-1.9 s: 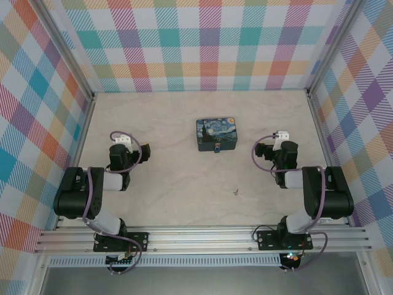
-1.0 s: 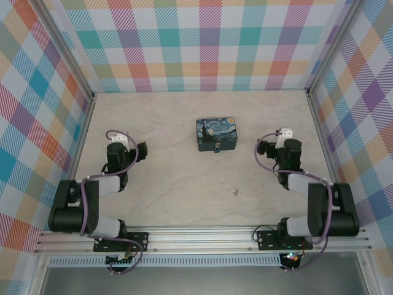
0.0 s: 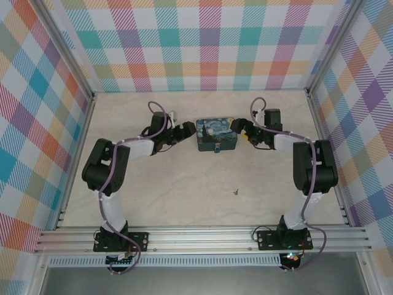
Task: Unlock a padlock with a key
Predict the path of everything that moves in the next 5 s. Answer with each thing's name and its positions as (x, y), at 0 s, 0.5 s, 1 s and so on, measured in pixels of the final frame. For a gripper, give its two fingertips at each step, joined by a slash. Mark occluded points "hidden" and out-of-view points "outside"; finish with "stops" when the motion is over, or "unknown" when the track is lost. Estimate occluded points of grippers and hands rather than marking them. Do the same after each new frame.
Starry Night tin box: (217, 134) (215, 134) (203, 147) (196, 151) stops
small blue padlock: (217, 149) (214, 149) (201, 162) (192, 167) stops
robot's left gripper: (185, 134)/(197, 128) (197, 130)/(208, 125) (186, 140)/(198, 134) (176, 139)/(190, 133) (154, 127)/(169, 120) (151, 151)/(165, 146) (153, 156)/(166, 150) stops
robot's right gripper: (230, 126)/(241, 133) (221, 127)/(232, 133) (209, 143)/(221, 148) (201, 154)/(214, 157) (215, 150)/(234, 152) (226, 168)/(244, 171) (228, 185)/(241, 187) (233, 186)/(243, 188) (232, 189)/(241, 191) stops

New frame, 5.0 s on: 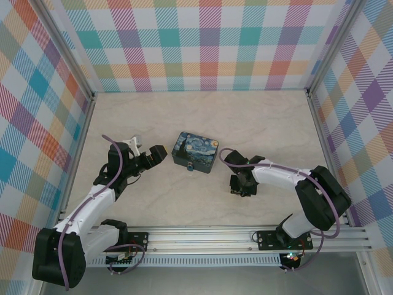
small metal key: (236, 192) hidden hidden hidden hidden (207, 148) (197, 150) (193, 149) (192, 148) (191, 143) (194, 139)
robot's left gripper: (154, 155)/(167, 149) (154, 155)/(167, 149) (154, 155)/(167, 149) (154, 155)/(167, 149) (160, 148)/(169, 142) (179, 137)/(183, 134) (192, 139)/(195, 137) (194, 143)/(197, 142) (195, 141)/(195, 141) (191, 135)/(191, 135) (199, 124)/(199, 124)
robot's right gripper: (234, 191)/(240, 192) (233, 193)/(239, 193) (235, 194)/(237, 194) (236, 196)/(236, 196) (223, 171)/(223, 171) (207, 149)/(207, 149) (196, 150)/(196, 150) (194, 149)/(194, 149) (193, 150)/(193, 149) (200, 147)/(205, 140) (200, 140)/(201, 134)

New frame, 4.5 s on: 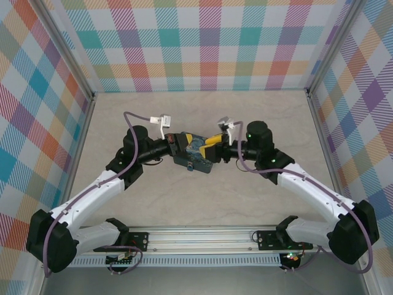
small metal key: (191, 143) (194, 139) (197, 136) (199, 133) (199, 136) (198, 143) (196, 148) stops
robot's left gripper: (191, 136)/(191, 136) (198, 124)/(198, 124) (200, 125)/(200, 125) (200, 125)/(200, 125) (194, 122)/(199, 124) (171, 149)/(183, 150) (176, 166)/(187, 166) (181, 169)/(193, 170) (183, 167)/(194, 170) (186, 165)/(194, 169) (188, 162)/(196, 166)
robot's right gripper: (200, 148)/(205, 140) (200, 140)/(201, 134) (198, 136)/(198, 133) (197, 134)/(197, 133) (199, 135)/(199, 134) (200, 143)/(200, 143) (196, 148)/(196, 148) stops

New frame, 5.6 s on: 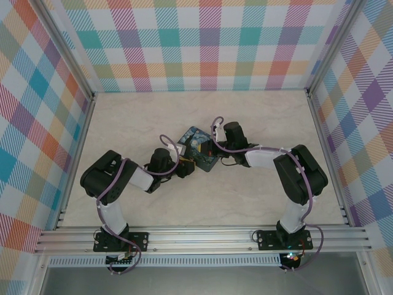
small metal key: (196, 147) (196, 147) (196, 147) (198, 147) (207, 156) (210, 168) (207, 170) (204, 167) (201, 165) stops
robot's left gripper: (191, 160)/(197, 162) (194, 159)/(199, 161) (197, 160)/(201, 162) (198, 160)/(201, 161) stops
robot's right gripper: (198, 147)/(198, 147) (198, 147)/(198, 147) (198, 147)/(198, 147) (198, 147)/(198, 147) (209, 152)/(209, 152) (213, 175)/(213, 175) (208, 172)/(208, 172) (208, 169)/(208, 169) (207, 168)/(208, 168) stops

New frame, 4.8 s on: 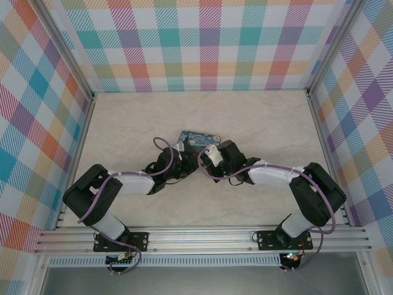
robot's left gripper: (200, 162)/(202, 161) (200, 162)/(202, 161) (200, 162)/(202, 161) (199, 160)/(201, 159) (198, 161)/(200, 159) (198, 160)/(200, 159) (199, 158)/(201, 156) (200, 158)/(201, 156) (199, 157)/(200, 155) (199, 160)/(203, 156) (186, 165)/(194, 156)
robot's right gripper: (206, 167)/(206, 166) (206, 167)/(206, 167) (206, 167)/(206, 166) (205, 164)/(205, 164) (204, 164)/(205, 164) (204, 163)/(204, 163) (205, 159)/(206, 159) (205, 160)/(205, 159) (202, 158)/(202, 158) (202, 161)/(202, 161) (202, 164)/(202, 164)

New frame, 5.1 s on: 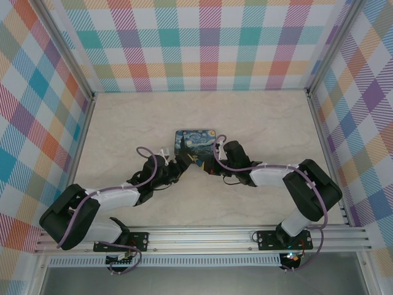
small blue padlock: (198, 162) (198, 162) (198, 163) (198, 163) (197, 162) (197, 161) (195, 158) (194, 156) stops
robot's left gripper: (185, 166)/(193, 158) (191, 168)/(195, 161) (197, 167)/(201, 161) (197, 163)/(199, 159) (198, 162)/(198, 161) (198, 161)/(199, 160) (195, 155)/(195, 154) stops
robot's right gripper: (202, 164)/(202, 164) (201, 166)/(201, 166) (200, 166)/(200, 166) (199, 165)/(200, 166) (198, 165)/(200, 166) (205, 159)/(215, 158) (204, 166)/(211, 154) (205, 165)/(207, 155) (200, 164)/(201, 158) (198, 162)/(199, 159) (198, 157)/(198, 157)

